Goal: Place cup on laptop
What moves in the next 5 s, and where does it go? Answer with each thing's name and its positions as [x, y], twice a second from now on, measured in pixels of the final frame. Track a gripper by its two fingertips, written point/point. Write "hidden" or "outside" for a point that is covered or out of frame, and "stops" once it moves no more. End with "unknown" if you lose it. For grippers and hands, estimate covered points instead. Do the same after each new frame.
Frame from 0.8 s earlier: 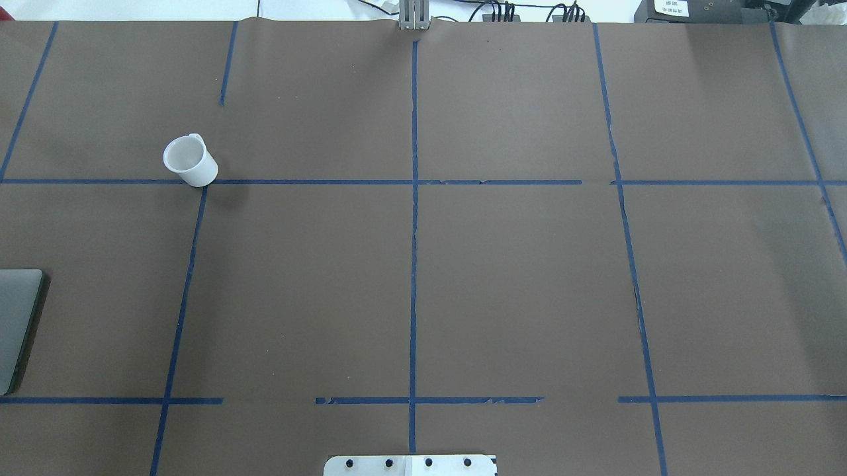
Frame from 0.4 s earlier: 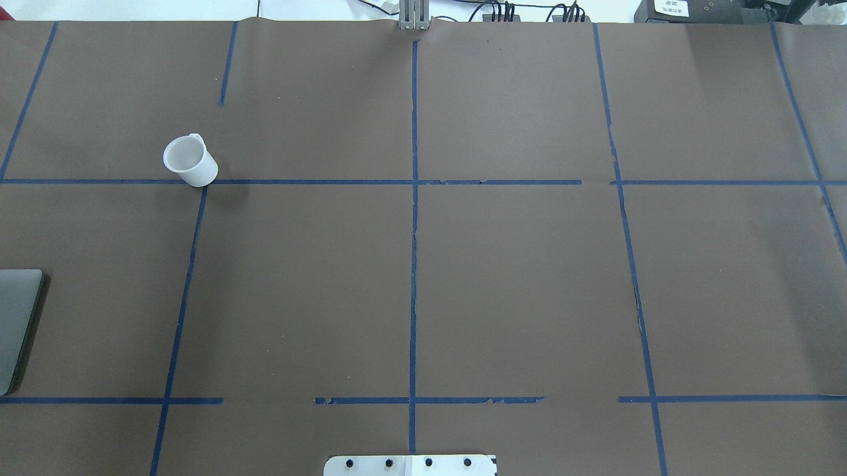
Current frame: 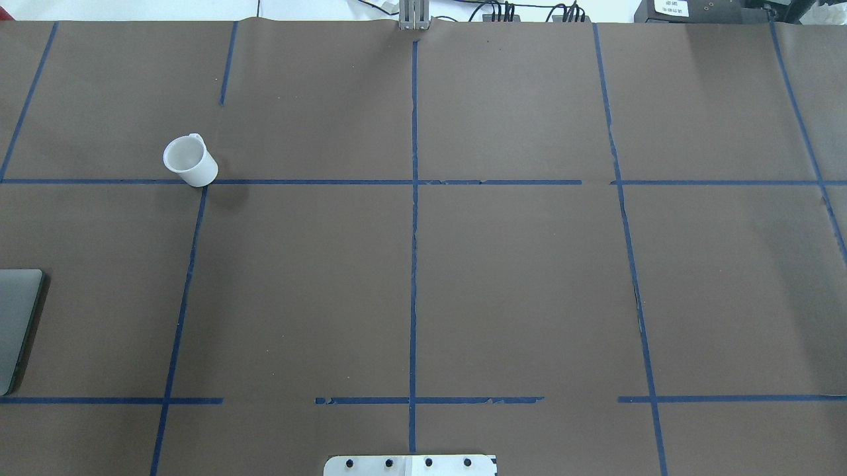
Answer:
white cup: [191, 160] [191, 160] [191, 160] [191, 160] [191, 160] [191, 160] [188, 159] [180, 155] [172, 151] [92, 201] hidden
robot's left gripper: outside outside outside [47, 139]/[96, 137] [116, 113]/[165, 109] [153, 126]/[200, 120] [175, 147]/[218, 142] [195, 153]/[211, 151] [187, 141]/[195, 140] [116, 170]/[124, 170] outside

